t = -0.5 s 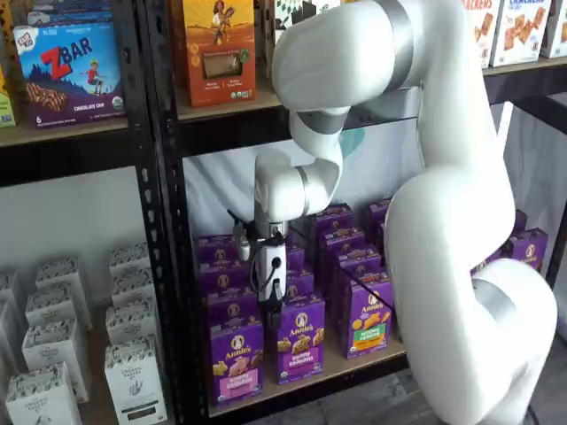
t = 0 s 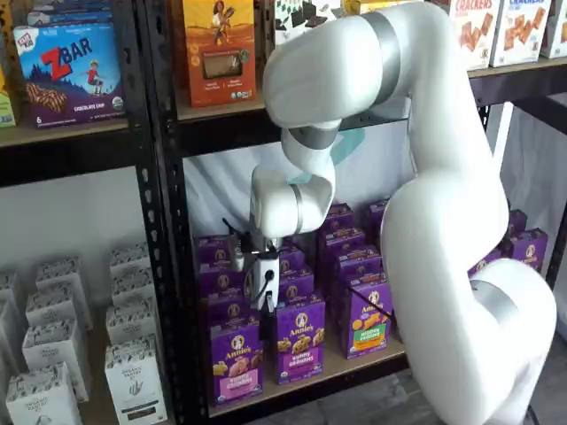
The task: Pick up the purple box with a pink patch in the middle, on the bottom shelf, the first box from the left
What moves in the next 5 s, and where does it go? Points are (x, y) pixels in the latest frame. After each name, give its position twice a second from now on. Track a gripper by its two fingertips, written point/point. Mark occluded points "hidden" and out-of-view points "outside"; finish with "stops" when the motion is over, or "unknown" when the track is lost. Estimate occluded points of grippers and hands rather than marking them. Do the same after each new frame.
robot gripper: (268, 333)/(262, 316) (263, 337)/(257, 321) (258, 342)/(253, 325) (254, 351)/(249, 333) (252, 359)/(246, 342) (250, 361)/(245, 344) (249, 359)/(245, 346) (249, 357)/(246, 348) (249, 356)/(246, 348) (250, 355)/(247, 347) (255, 355)/(252, 347)

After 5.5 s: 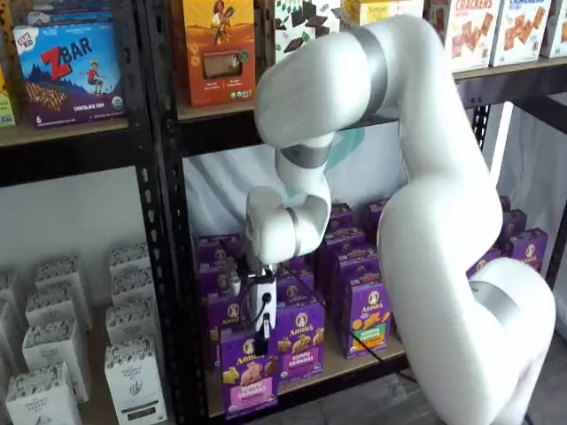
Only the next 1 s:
purple box with pink patch: (250, 371) (271, 363) (288, 346)
robot gripper: (261, 356)/(259, 348) (283, 345)/(281, 337) (298, 327)/(295, 319)

